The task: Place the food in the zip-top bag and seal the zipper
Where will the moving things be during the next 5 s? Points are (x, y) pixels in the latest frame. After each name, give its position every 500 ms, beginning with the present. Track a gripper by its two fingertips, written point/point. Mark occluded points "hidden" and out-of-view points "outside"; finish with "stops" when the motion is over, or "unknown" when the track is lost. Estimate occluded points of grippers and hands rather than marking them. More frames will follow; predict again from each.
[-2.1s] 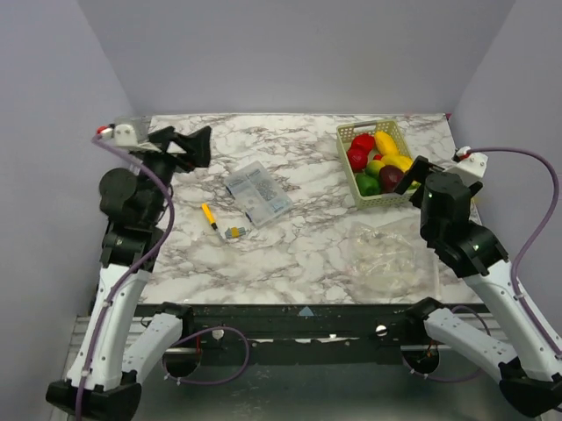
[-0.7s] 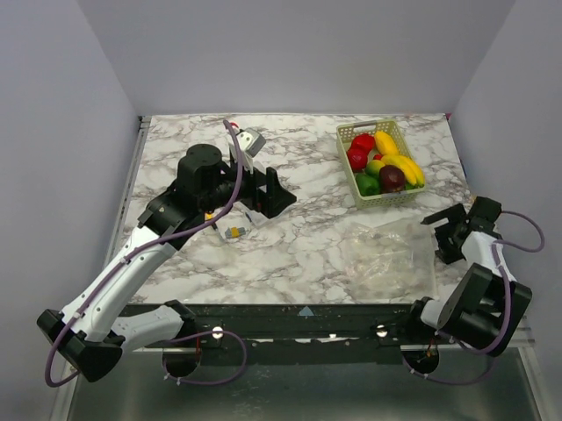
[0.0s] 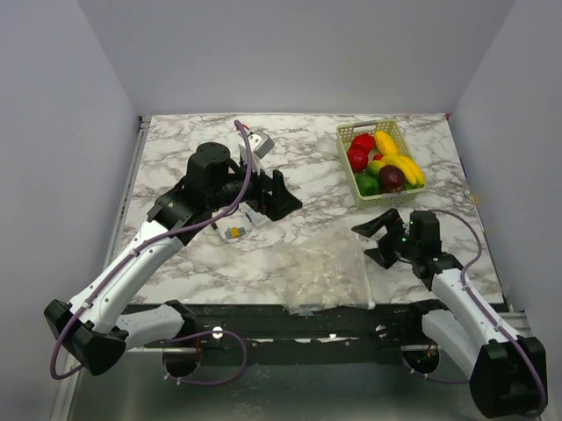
clear zip-top bag: (322, 270) (281, 281) (281, 281) (269, 285) (259, 285) (296, 232) (277, 252) (270, 257) (267, 252) (260, 247) (258, 247)
robot's left gripper: (279, 186)/(302, 203) (282, 190)/(304, 206) (284, 192)/(305, 207) (285, 192)/(306, 207) (286, 194)/(307, 209) (273, 187)/(297, 196) (264, 195)/(288, 195) (271, 204)/(294, 205) (284, 209)/(291, 210) (282, 209)/(282, 209) (283, 210)/(284, 210)
robot's right gripper: (354, 229)/(365, 250) (322, 231)/(341, 245) (311, 256)/(325, 259) (295, 260)/(297, 261) (279, 266)/(279, 266) (308, 213)/(308, 213) (289, 239)/(289, 239) (281, 239)/(281, 239) (276, 235)/(276, 235) (288, 234)/(306, 234) (293, 233)/(296, 233)

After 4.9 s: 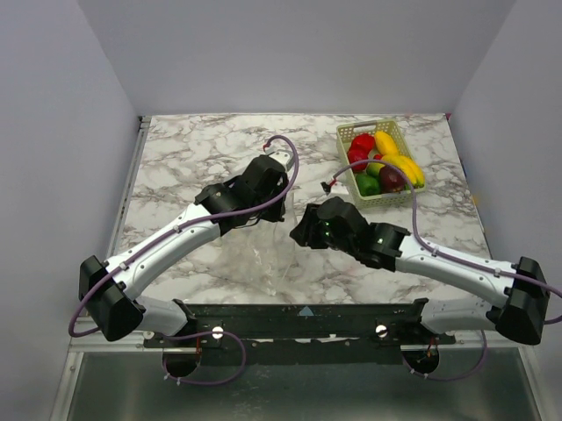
clear zip-top bag: (258, 247) (257, 247) (259, 245) (261, 245) (264, 245) (267, 245) stops
dark red fruit: (392, 178) (392, 178) (392, 178) (392, 178) (392, 178) (392, 178) hidden hidden hidden hidden (351, 173)
robot's left gripper: (283, 210)/(283, 210) (271, 212)/(284, 217) (268, 227)/(271, 228) (282, 227)/(282, 227) (288, 231)/(288, 231) stops
robot's right gripper: (292, 233)/(300, 233) (289, 228)/(289, 228) (284, 224)/(284, 224) (307, 230)/(307, 230) (307, 225)/(307, 225) (299, 203)/(324, 209) (362, 167)/(391, 180) (379, 176)/(407, 183) (376, 174)/(403, 176) (378, 171)/(398, 173) (327, 187)/(342, 192)

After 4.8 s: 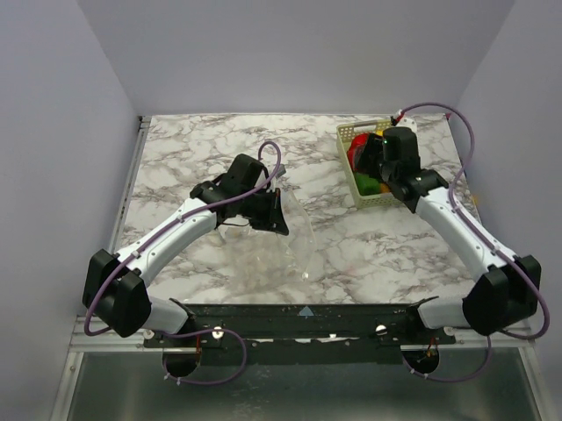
dark red fruit: (364, 159) (334, 189) (305, 219) (301, 233) (255, 261) (244, 268) stops
green bell pepper: (368, 184) (368, 184) (368, 184) (368, 184) (368, 184) (368, 184) (368, 184) (368, 184) (368, 184) (369, 172) (361, 176)
robot's right gripper: (357, 161)/(378, 166) (310, 207)/(321, 208) (295, 225)/(309, 227) (298, 235)/(315, 237) (295, 231)/(318, 233) (333, 191)/(357, 198) (364, 162)/(389, 169) (358, 179)/(380, 185) (356, 181)/(375, 185) (359, 173)/(377, 177) (362, 170)/(377, 177)

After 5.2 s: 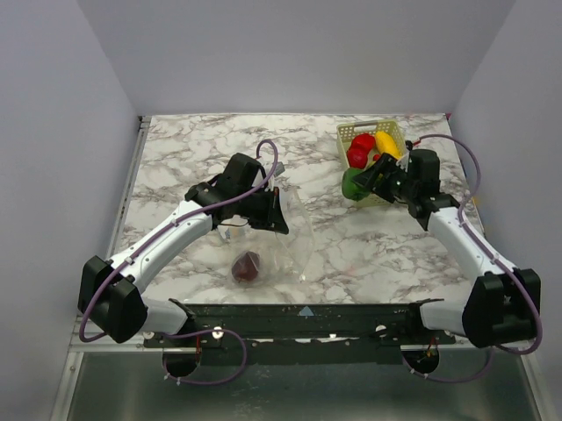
green bell pepper: (356, 184) (316, 208) (302, 235) (292, 248) (276, 253) (263, 256) stops
robot's right gripper: (355, 179)/(368, 186) (326, 203)/(333, 206) (305, 234)/(314, 237) (299, 245)/(310, 248) (299, 242)/(312, 246) (317, 212)/(337, 217) (371, 168)/(399, 173) (397, 169)/(421, 169) (398, 173)/(416, 171) (402, 165)/(412, 164) (391, 159)/(401, 160)

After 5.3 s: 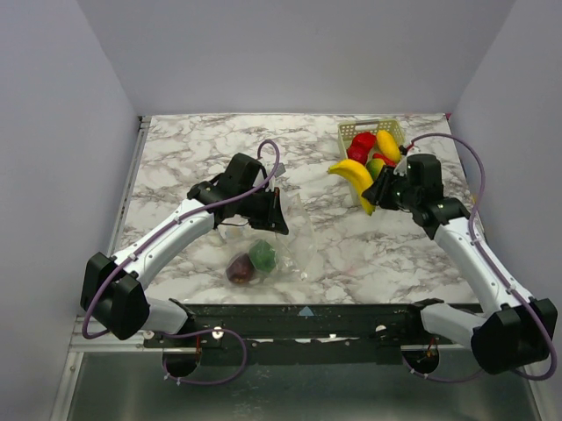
bunch of yellow bananas: (356, 182) (334, 203) (313, 226) (305, 232) (309, 224) (308, 226) (296, 209) (304, 219) (301, 219) (282, 232) (277, 242)
robot's right gripper: (365, 194)/(373, 195) (347, 228)/(351, 231) (328, 244)/(332, 248) (313, 243)/(318, 246) (320, 237)/(327, 239) (319, 239)/(326, 238) (303, 221)/(311, 219) (320, 232)/(328, 229) (308, 226)/(315, 222) (291, 225)/(304, 219) (296, 241)/(311, 236)

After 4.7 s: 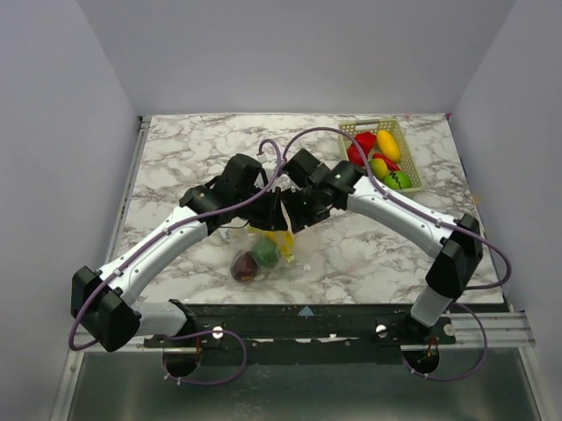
clear zip-top bag: (270, 240) (276, 242) (289, 240) (288, 241) (287, 242) stops
dark red fruit: (244, 267) (249, 268) (272, 274) (269, 276) (268, 278) stops
green bell pepper: (265, 253) (270, 253) (284, 253) (281, 255) (280, 256) stops
green-yellow mango: (377, 169) (377, 169) hidden hidden (378, 171) (375, 172) (363, 177) (350, 181) (335, 188) (322, 213) (312, 238)
robot's right gripper: (293, 231)/(306, 225) (300, 237)/(318, 234) (355, 178)/(378, 188) (360, 152)/(385, 157) (362, 162)/(387, 161) (367, 168)/(388, 167) (369, 167)/(385, 167) (361, 155)/(377, 158) (336, 186)/(345, 189) (303, 226)/(312, 226) (311, 238)/(322, 239)

